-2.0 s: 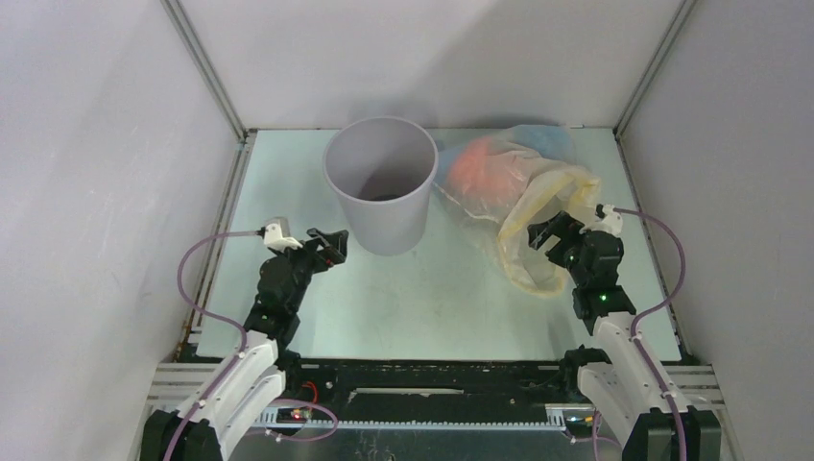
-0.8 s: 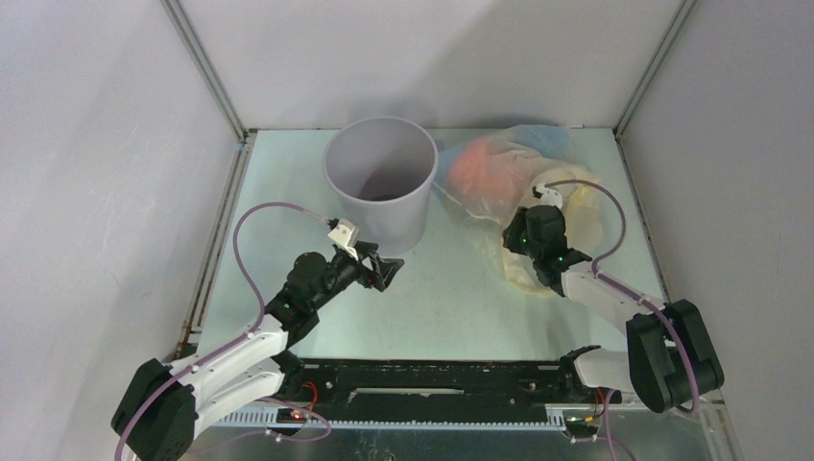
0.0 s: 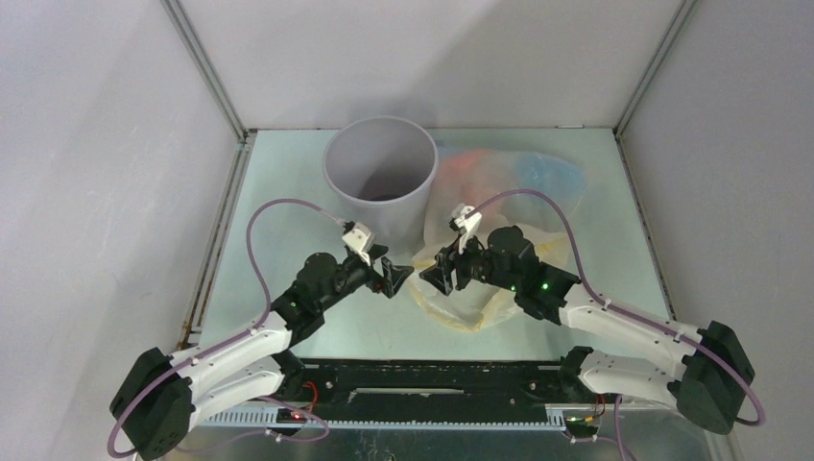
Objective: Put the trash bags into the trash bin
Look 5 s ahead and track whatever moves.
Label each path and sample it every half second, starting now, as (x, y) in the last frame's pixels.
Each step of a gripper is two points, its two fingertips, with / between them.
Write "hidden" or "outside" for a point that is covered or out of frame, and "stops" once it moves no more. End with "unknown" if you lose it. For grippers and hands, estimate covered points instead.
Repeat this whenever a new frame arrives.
red trash bag: (476, 186) (476, 186) (476, 186) (473, 182) (473, 182) (480, 186) (485, 192) (495, 216) (505, 237) (526, 243) (560, 234)
clear plastic sack with yellow rim: (499, 229) (499, 229) (499, 229) (500, 229) (504, 229) (516, 232) (526, 237) stops
robot's left gripper: (389, 248)/(413, 267) (414, 235)/(443, 264) (443, 227)/(464, 259) (468, 231)/(468, 231) (479, 213)/(479, 213) (507, 214)/(507, 214) (524, 233)/(524, 233) (510, 229)/(510, 229) (470, 215)/(470, 215) (463, 221)/(463, 221) (501, 188)/(501, 188)
robot's right gripper: (421, 273)/(434, 258) (479, 262)/(506, 258) (520, 259)/(551, 266) (515, 270)/(533, 272) (486, 267)/(501, 268) (488, 238)/(506, 249) (492, 227)/(507, 243) (505, 231)/(505, 232) (527, 243)/(527, 243) (545, 217)/(545, 217) (579, 193)/(579, 193)

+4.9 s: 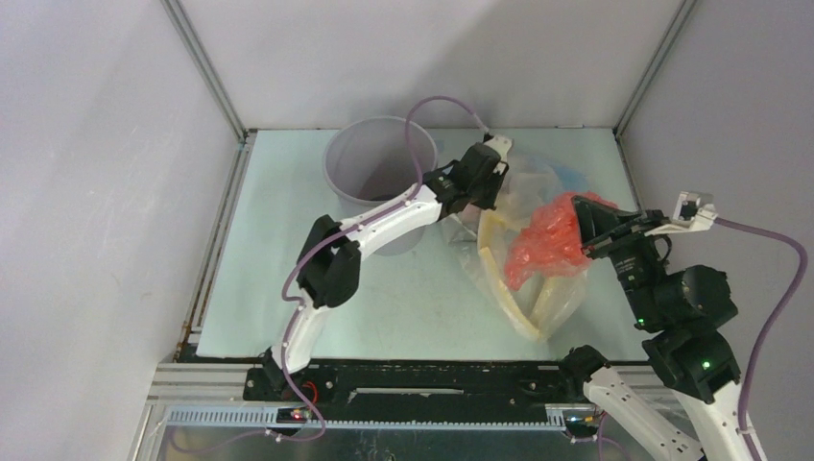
red trash bag: (552, 238) (587, 222) (506, 276) (468, 275) (448, 278) (429, 282) (413, 285) (417, 285) (420, 285) (416, 286) (424, 280)
clear plastic sack with yellow rim: (524, 237) (532, 220) (532, 227) stops
robot's left gripper: (494, 196)/(494, 196) (517, 156)/(519, 157) (460, 155)/(493, 168) (394, 230)/(423, 244) (353, 260)/(382, 264) (342, 275)/(370, 276) (355, 291)/(381, 292) (360, 294)/(384, 295) (358, 305)/(378, 305) (360, 301)/(364, 301) (356, 297)/(357, 296)
robot's right gripper: (573, 194)/(573, 194) (585, 205)/(585, 205) (500, 241)/(500, 241) (492, 234)/(492, 234) (406, 256)/(422, 243) (423, 271)/(451, 247) (455, 285)/(480, 275) (436, 272)/(453, 258) (434, 261)/(435, 261) (457, 246)/(457, 246) (505, 249)/(505, 249)

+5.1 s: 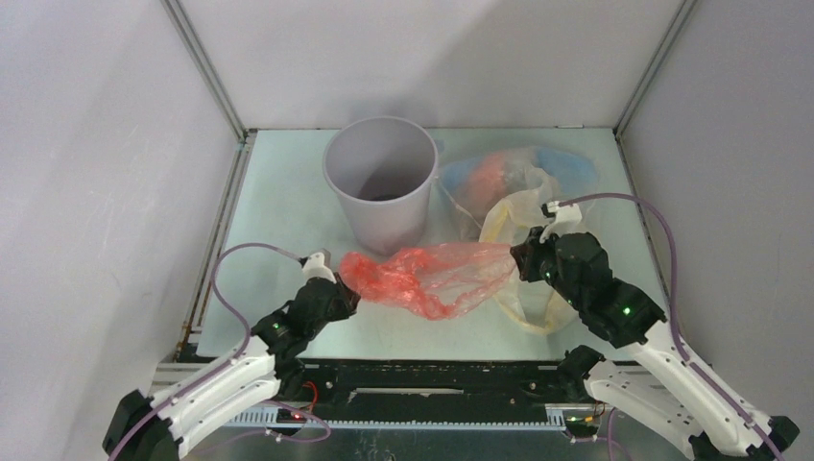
red trash bag: (426, 279) (436, 282) (441, 284) (454, 286) (467, 291) (479, 294) (480, 293) (480, 292) (471, 281) (451, 281) (439, 280)
robot's left gripper: (355, 295)/(357, 294) (365, 279)/(382, 278) (402, 279)/(429, 283) (399, 279)/(426, 282) (399, 286)/(413, 286) (381, 272)/(403, 276) (423, 285)/(444, 301) (451, 281)/(451, 281) (414, 222)/(414, 222) (429, 246)/(429, 246) (440, 246)/(440, 246)
robot's right gripper: (511, 249)/(511, 249) (487, 259)/(487, 259) (489, 264)/(489, 264) (498, 268)/(498, 268) (514, 261)/(514, 261) (532, 256)/(532, 256) (521, 257)/(521, 257) (522, 254)/(522, 254) (539, 235)/(539, 235) (504, 253)/(519, 244) (462, 281)/(462, 281)

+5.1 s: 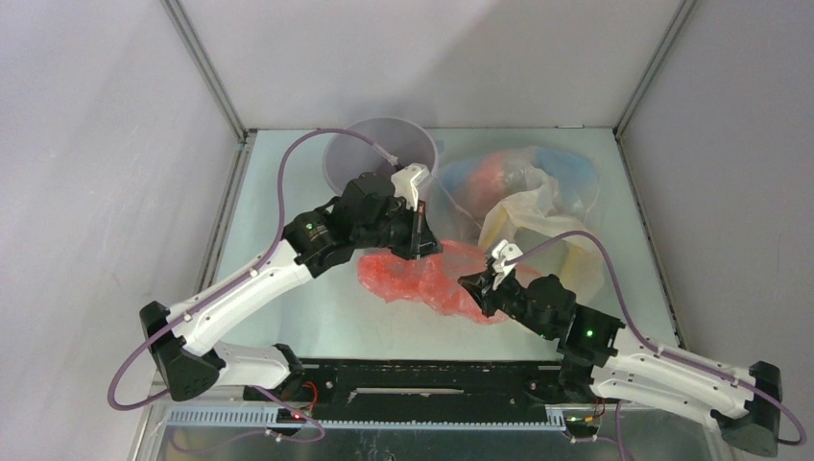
red trash bag: (439, 280) (450, 276) (463, 277) (462, 276) (456, 278) (457, 282) (452, 268) (458, 263) (458, 270) (457, 274) (476, 268)
robot's left gripper: (441, 248)/(441, 248) (451, 237)/(451, 237) (462, 239)/(462, 239) (460, 238)/(460, 238) (497, 254)/(497, 254) (499, 250)/(499, 250) (516, 215)/(516, 215) (498, 210)/(498, 210) (540, 242)/(540, 242) (543, 219)/(543, 219) (484, 213)/(484, 213)
robot's right gripper: (459, 278)/(459, 278) (453, 268)/(453, 268) (439, 279)/(439, 279) (456, 264)/(456, 264) (435, 276)/(435, 276) (427, 276)/(427, 276) (413, 285)/(413, 285) (435, 272)/(435, 272) (414, 269)/(414, 269) (394, 290)/(394, 290) (465, 270)/(465, 270)

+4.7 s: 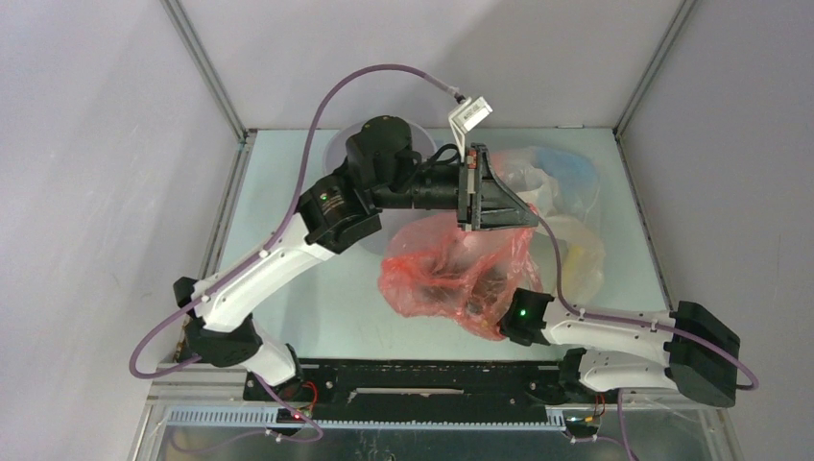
red trash bag: (460, 273) (487, 265) (492, 268) (491, 271) (465, 263) (440, 256) (431, 260) (428, 264) (441, 268) (456, 270) (458, 270)
robot's left gripper: (538, 218)/(538, 218) (465, 217)/(465, 217) (444, 245)/(444, 245) (425, 248)/(425, 248) (410, 223)/(410, 223) (376, 210)/(376, 210) (369, 213)/(369, 213) (358, 209)/(358, 209) (341, 217)/(351, 218) (373, 242)/(373, 242) (449, 256)/(449, 256)
robot's right gripper: (410, 276)/(410, 276) (473, 268)/(473, 268) (487, 258)/(502, 256) (469, 269)/(492, 259) (458, 276)/(478, 258) (473, 269)/(505, 254) (474, 263)/(504, 252) (476, 279)/(476, 279) (489, 248)/(489, 248) (470, 237)/(470, 237) (472, 239)/(472, 239)

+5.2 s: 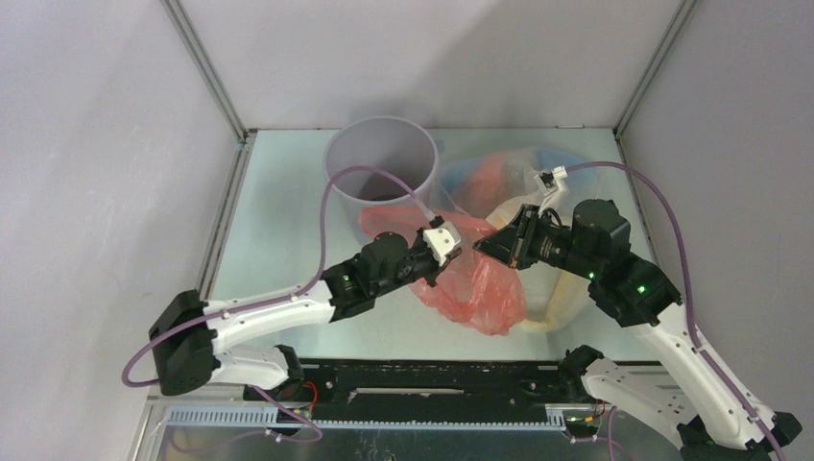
red trash bag: (458, 270) (464, 270) (478, 267) (470, 256) (443, 255) (442, 259) (452, 266) (452, 266) (449, 257) (442, 243) (409, 199)
robot's left gripper: (461, 250)/(461, 250) (454, 264)/(454, 264) (464, 269)/(464, 269) (410, 286)/(410, 286) (407, 246)/(414, 251) (360, 234)/(386, 246) (356, 262)/(386, 275) (373, 251)/(394, 256) (383, 252)/(383, 252) (381, 212)/(381, 212) (343, 124)/(343, 124)
robot's right gripper: (475, 243)/(475, 243) (471, 243)/(471, 243) (473, 229)/(473, 229) (504, 210)/(504, 210) (498, 228)/(498, 228) (496, 232)/(496, 232) (495, 233)/(495, 233) (495, 233)/(495, 233) (495, 234)/(495, 234) (504, 208)/(504, 208) (507, 111)/(507, 111)

